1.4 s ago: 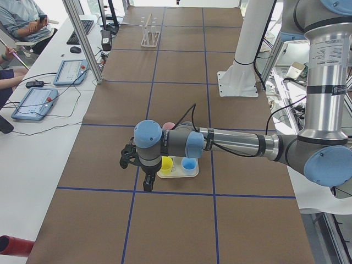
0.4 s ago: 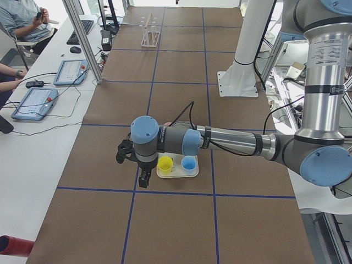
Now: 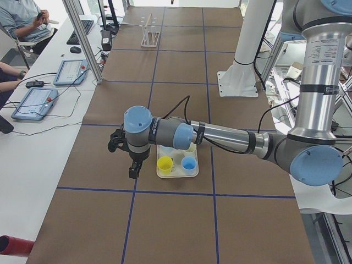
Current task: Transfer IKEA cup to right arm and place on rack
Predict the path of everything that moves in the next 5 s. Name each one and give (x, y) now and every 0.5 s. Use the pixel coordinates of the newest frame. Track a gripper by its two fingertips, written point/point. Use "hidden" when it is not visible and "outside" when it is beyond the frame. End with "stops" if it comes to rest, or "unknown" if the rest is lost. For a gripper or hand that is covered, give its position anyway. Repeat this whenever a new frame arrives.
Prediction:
yellow cup: (165, 166) (165, 166) (165, 166) (165, 166) (165, 166) (165, 166) (164, 165) (153, 163) (139, 148) (133, 123) (126, 98)
robot's left gripper: (137, 175)/(145, 157) (142, 172)/(150, 154) (152, 174)/(156, 156) (158, 177)/(160, 160) (162, 177)/(164, 161) (163, 174)/(165, 165) (163, 172)/(163, 171) (154, 169)/(154, 169) (129, 161)/(129, 161) (117, 139)/(117, 139) (130, 102)/(130, 102)
robot's right gripper: (172, 4)/(173, 1) (169, 7)/(169, 4) (167, 8)/(168, 5) (167, 9)/(168, 6) (167, 9)/(168, 6) (167, 9)/(168, 6) (167, 9)/(167, 6) (163, 7)/(163, 4) (157, 4)/(156, 0) (149, 8)/(150, 4) (146, 12)/(150, 12)

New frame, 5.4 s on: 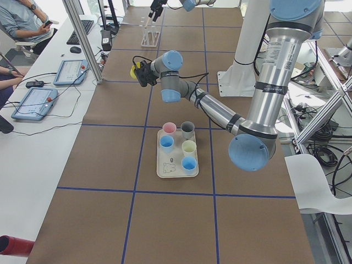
yellow cup: (136, 71) (142, 57) (148, 43) (153, 32) (155, 28) (157, 28) (158, 28) (159, 27) (160, 27) (156, 23) (153, 18)
robot's left gripper: (141, 78)/(141, 78) (151, 58)/(151, 58) (155, 46)/(155, 46) (159, 35)/(159, 35) (161, 32)/(161, 32) (163, 32)/(163, 31) (164, 31)/(164, 31) (165, 29)/(165, 29) (166, 29)/(165, 29) (171, 32)/(163, 26) (172, 33)/(163, 25)
robot's right gripper: (150, 18)/(153, 21) (153, 23)/(156, 30) (154, 22)/(157, 32) (153, 20)/(157, 32) (155, 20)/(158, 33) (155, 20)/(159, 33) (155, 20)/(158, 32) (154, 20)/(158, 32) (154, 23)/(157, 32) (153, 22)/(156, 31) (142, 11)/(146, 21)

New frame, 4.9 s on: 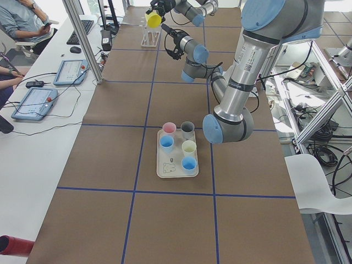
yellow cup: (153, 20) (152, 13) (151, 6) (151, 3) (153, 5) (155, 7) (155, 9) (155, 11) (155, 13) stops
robot's left gripper: (172, 33)/(163, 25) (170, 38)/(162, 27) (169, 48)/(163, 34) (170, 61)/(165, 46) (169, 67)/(165, 51) stops
robot's right gripper: (146, 15)/(150, 24) (136, 6)/(139, 13) (140, 2)/(142, 4) (151, 1)/outside (156, 4)/outside (154, 9)/(154, 5) (152, 12)/(152, 8) (151, 14)/(152, 9) (152, 16)/(152, 11) stops

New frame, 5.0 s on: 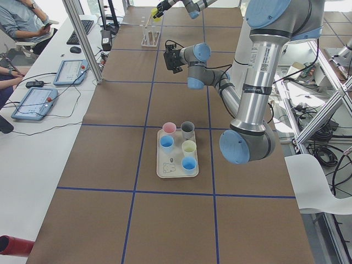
yellow cup: (156, 15) (156, 19) (156, 22) stops
robot's left gripper: (169, 68)/(165, 53) (169, 68)/(165, 53) (167, 73)/(164, 57) (162, 96)/(162, 81) (163, 121)/(167, 108) (165, 141)/(172, 128) (165, 149)/(172, 137) (163, 151)/(169, 139) (162, 152)/(168, 142) (162, 151)/(166, 143) (163, 148)/(164, 147)
robot's right gripper: (154, 17)/(154, 12) (154, 18)/(154, 11) (155, 16)/(154, 10) (157, 15)/(156, 13) (156, 19)/(157, 20) (157, 22)/(158, 24) stops

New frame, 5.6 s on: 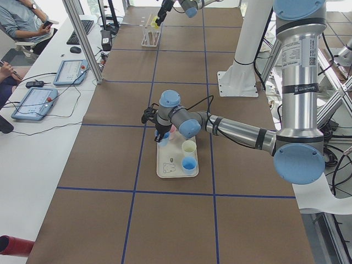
light blue cup: (162, 137) (145, 122) (128, 107) (132, 81) (135, 56) (141, 39) (147, 31) (150, 29) (153, 28) (156, 27) (160, 26)
robot's left gripper: (159, 141)/(160, 140) (143, 133)/(144, 132) (130, 112)/(130, 111) (134, 90)/(133, 90) (140, 65)/(139, 64) (147, 42)/(147, 42) (152, 36)/(151, 36) (155, 34)/(155, 34) (159, 32)/(158, 32) (162, 32)/(162, 31) (165, 30)/(165, 30)
robot's right gripper: (156, 23)/(158, 26) (156, 23)/(157, 26) (155, 24)/(157, 28) (156, 30)/(158, 35) (154, 27)/(157, 35) (153, 19)/(157, 31) (155, 16)/(159, 29) stops

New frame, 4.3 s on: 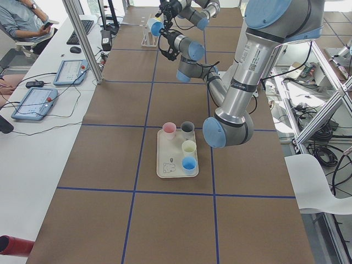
light blue cup: (155, 27) (158, 26) (161, 26) (160, 25) (160, 25) (155, 22) (148, 17) (142, 15) (137, 12) (136, 8) (137, 9)
robot's left gripper: (161, 32)/(160, 31) (164, 31)/(164, 31) (166, 30)/(165, 29) (166, 30)/(165, 29) (171, 33)/(163, 26) (173, 33)/(164, 24) (171, 41)/(163, 29) (168, 60)/(162, 45) (167, 78)/(163, 62) stops
robot's right gripper: (156, 18)/(160, 31) (156, 18)/(159, 31) (156, 18)/(159, 31) (155, 20)/(158, 30) (154, 20)/(157, 30) (149, 13)/(152, 24) (143, 12)/(145, 20) (139, 17)/(141, 20) (133, 12)/(134, 11) (133, 8)/(133, 4) (134, 9)/(134, 4)

